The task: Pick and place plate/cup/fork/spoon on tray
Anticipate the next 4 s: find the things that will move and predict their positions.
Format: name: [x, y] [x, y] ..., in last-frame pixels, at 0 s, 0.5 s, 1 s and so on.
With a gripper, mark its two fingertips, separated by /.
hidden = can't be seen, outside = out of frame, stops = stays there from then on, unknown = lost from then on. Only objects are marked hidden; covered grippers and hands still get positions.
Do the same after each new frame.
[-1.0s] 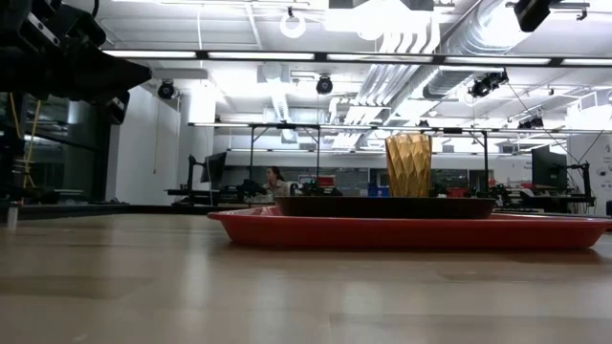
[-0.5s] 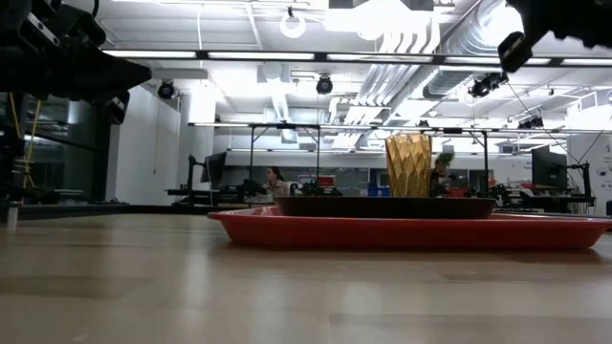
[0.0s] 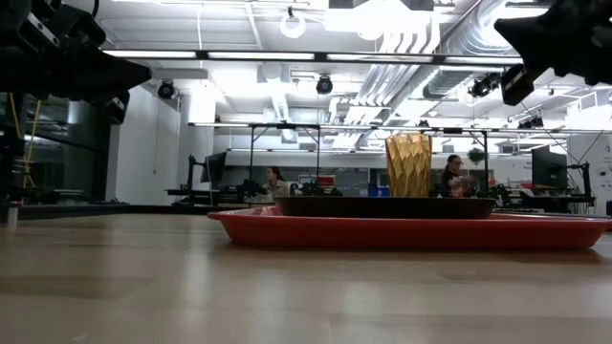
robot's right gripper: [495, 26]/[495, 26] [477, 77]/[477, 77] [483, 84]/[483, 84] stops

